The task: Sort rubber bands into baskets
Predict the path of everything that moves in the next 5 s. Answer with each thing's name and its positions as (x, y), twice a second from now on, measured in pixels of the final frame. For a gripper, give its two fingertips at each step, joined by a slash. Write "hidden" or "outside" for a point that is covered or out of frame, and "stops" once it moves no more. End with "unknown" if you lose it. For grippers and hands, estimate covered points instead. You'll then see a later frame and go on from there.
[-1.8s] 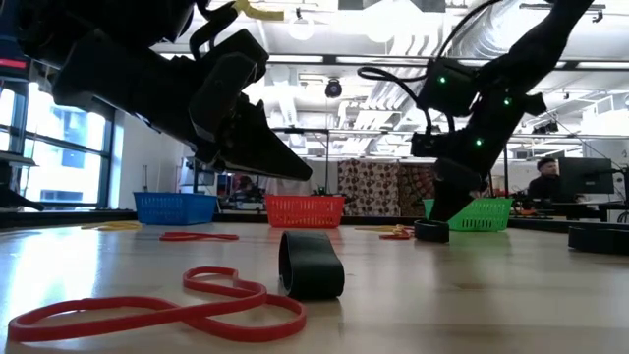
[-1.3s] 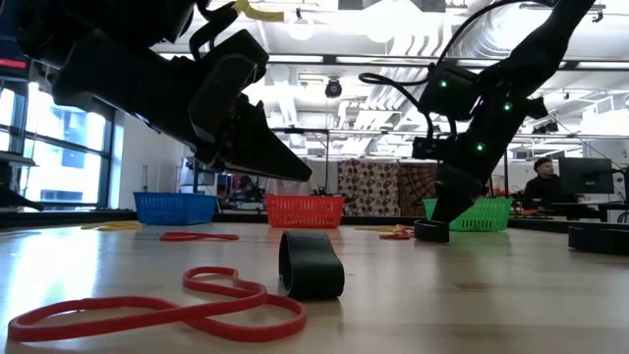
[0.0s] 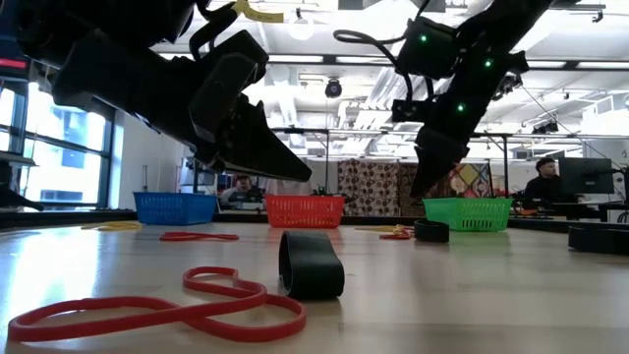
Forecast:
yellow rubber band: (412, 231) (412, 231) (412, 231) (412, 231) (412, 231) (412, 231) (413, 230) (415, 206) (412, 182) (392, 154) (366, 139)
robot's left gripper: (308, 177)/(308, 176) (308, 177)/(308, 177) (308, 177)/(308, 177) (308, 177)/(308, 177) (308, 178)/(308, 178) (308, 178)/(308, 177) (308, 178)/(308, 178) (308, 178)/(308, 178) (308, 178)/(308, 178) (307, 178)/(308, 178) (296, 183)/(296, 183)
robot's right gripper: (413, 197)/(414, 195) (415, 201)/(416, 200) (424, 232)/(425, 230) (423, 234)/(423, 231) (424, 229)/(425, 226) (425, 232)/(426, 231) (431, 233)/(431, 233) (420, 183)/(420, 183) (412, 137)/(412, 137) (389, 103)/(389, 103) (366, 80)/(366, 80)

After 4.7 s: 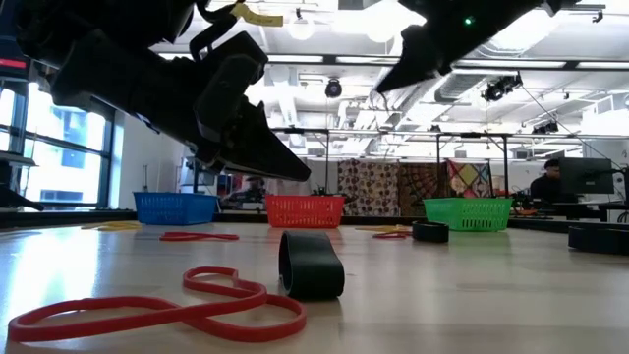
yellow rubber band: (379, 142) (358, 137) (320, 145) (313, 182) (308, 210) stops
robot's left gripper: (307, 176)/(308, 176) (283, 184)/(283, 184) (272, 187)/(272, 187) (269, 185)/(269, 185) (269, 184)/(269, 184) (269, 185)/(269, 185) (268, 187)/(268, 187) (269, 189)/(269, 189) (228, 191)/(228, 191) (200, 210)/(201, 210) (199, 210)/(201, 211)
robot's right gripper: (379, 91)/(379, 91) (363, 85)/(363, 85) (325, 96)/(325, 96) (316, 143)/(316, 143) (311, 163)/(312, 163) (324, 158)/(325, 158) (332, 139)/(332, 139) (386, 132)/(386, 132) (416, 147)/(416, 147) (422, 139)/(422, 139) (422, 139)/(422, 139)

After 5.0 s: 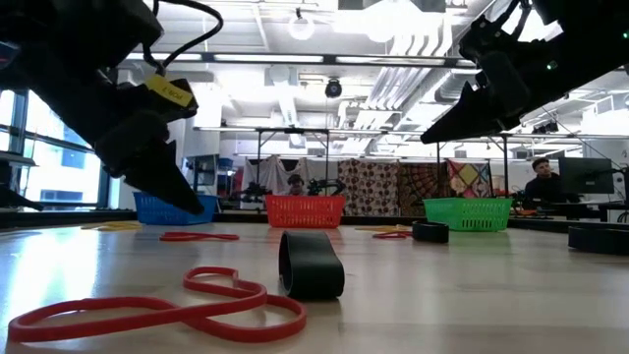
red rubber band: (199, 236) (199, 236) (199, 236) (198, 222) (194, 199) (187, 180) (180, 186) (179, 196) (177, 206) (176, 212) (176, 214)
robot's left gripper: (199, 211)/(200, 212) (201, 238)/(203, 241) (197, 245)/(197, 247) (203, 236)/(203, 236) (212, 172)/(212, 172) (206, 151)/(206, 151) (199, 156)/(199, 156) (194, 159)/(194, 159) (187, 194)/(187, 194) (181, 202)/(182, 202) (185, 186)/(190, 186)

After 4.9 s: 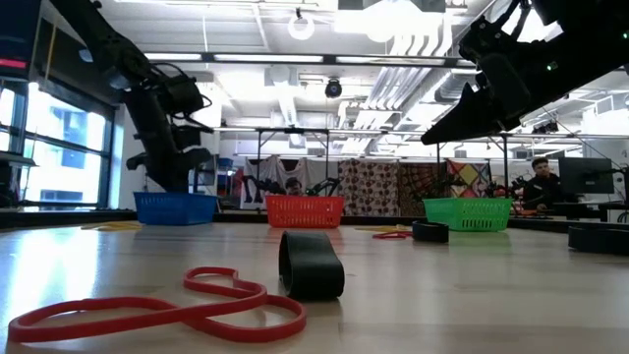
robot's left gripper: (181, 197)/(186, 198) (205, 149)/(208, 149) (217, 147)/(218, 147) (194, 141)/(194, 141) (133, 184)/(137, 186) (112, 215)/(121, 222) (111, 224)/(115, 229) (128, 227)/(128, 227) (197, 195)/(197, 195) (161, 196)/(165, 199) (112, 219)/(119, 226)
robot's right gripper: (422, 141)/(422, 141) (422, 141)/(422, 141) (422, 141)/(422, 141) (422, 141)/(422, 141) (422, 141)/(422, 141) (422, 141)/(422, 141) (422, 141)/(422, 141) (422, 141)/(422, 141) (422, 143)/(422, 143) (414, 175)/(414, 175) (401, 160)/(401, 160)

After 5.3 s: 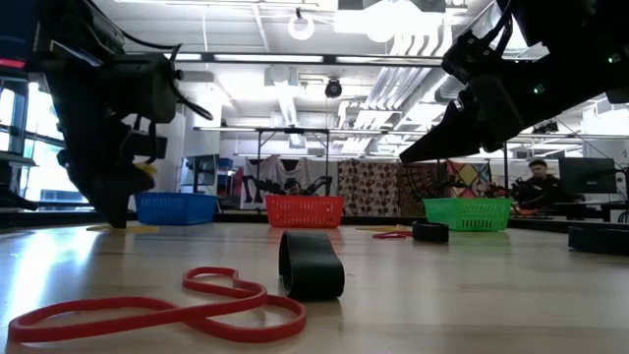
yellow rubber band: (123, 228) (136, 220) (149, 213) (169, 201) (219, 172) (264, 147) (296, 157) (300, 189) (301, 197) (302, 205) (303, 213)
robot's left gripper: (109, 225)/(116, 232) (116, 229)/(116, 230) (151, 208)/(151, 208) (203, 171)/(203, 171) (253, 135)/(253, 135) (274, 103)/(274, 103) (299, 109)/(299, 109) (304, 154)/(304, 154) (302, 165)/(303, 165) (308, 167)/(309, 168) (319, 142)/(319, 142)

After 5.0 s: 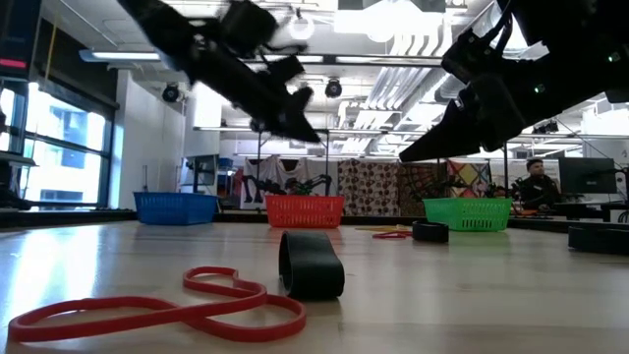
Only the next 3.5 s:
wide black rubber band: (601, 239) (601, 239) (601, 239) (601, 239) (601, 239) (599, 239) (515, 169) (485, 164)
robot's left gripper: (319, 142)/(319, 142) (294, 90)/(294, 90) (290, 78)/(290, 78) stops
robot's right gripper: (401, 158)/(401, 158) (406, 158)/(406, 158) (467, 174)/(467, 175) (523, 180)/(527, 181) (587, 234)/(593, 229) (596, 234)/(596, 234) (513, 152)/(513, 152) (485, 143)/(485, 143)

